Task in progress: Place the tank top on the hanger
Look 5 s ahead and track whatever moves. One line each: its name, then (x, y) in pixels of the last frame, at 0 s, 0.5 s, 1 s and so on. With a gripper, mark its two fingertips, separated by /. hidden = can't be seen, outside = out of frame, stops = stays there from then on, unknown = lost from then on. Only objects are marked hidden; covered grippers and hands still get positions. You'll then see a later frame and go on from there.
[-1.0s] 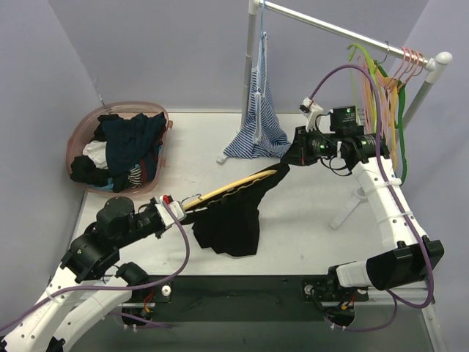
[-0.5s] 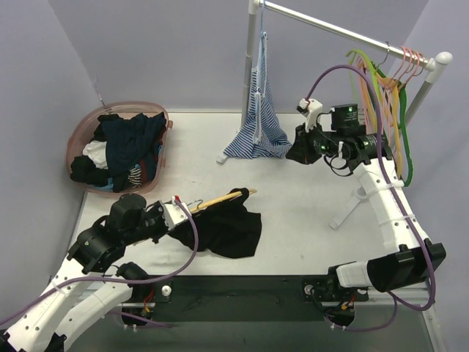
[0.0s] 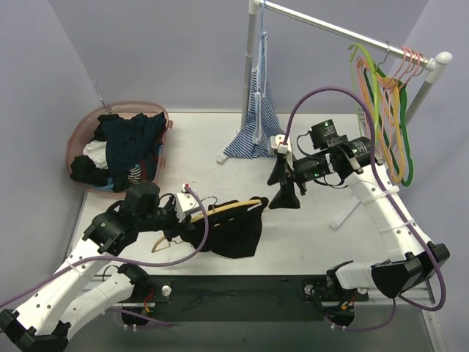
black tank top: (229, 229) (239, 230) (246, 230) (257, 226) (288, 211) (305, 176) (333, 141) (318, 137) (301, 122) (295, 118) (289, 116)
pale yellow hanger: (210, 218) (234, 216) (242, 213) (269, 202) (321, 180) (334, 138) (354, 103) (331, 95) (313, 79) (304, 73) (294, 70)
robot's left gripper: (193, 223)/(195, 227) (209, 222)/(210, 226) (212, 218)/(213, 223) (194, 180)/(204, 202) (180, 189)/(194, 209) (179, 189)/(194, 209) (181, 187)/(196, 206) (182, 186)/(198, 204) (183, 183)/(199, 201) stops
robot's right gripper: (269, 206)/(267, 186) (264, 223)/(257, 204) (260, 220)/(260, 219) (287, 212)/(288, 210) (325, 193)/(326, 192) (340, 149)/(342, 148) (358, 107)/(360, 106) (332, 95)/(334, 95) (308, 79)/(310, 79) (298, 67)/(301, 67) (288, 67)/(290, 67)

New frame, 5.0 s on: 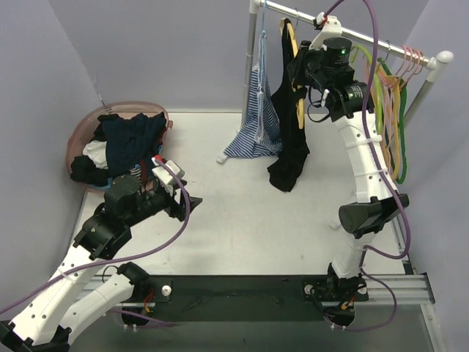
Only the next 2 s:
robot's left gripper: (186, 182)/(202, 199) (185, 181)/(202, 197) (175, 174)/(197, 190) (145, 175)/(172, 187) (131, 182)/(160, 192)
robot's right gripper: (288, 67)/(290, 67) (269, 81)/(291, 77) (309, 131)/(335, 111) (344, 152)/(377, 149) (356, 164)/(391, 170)

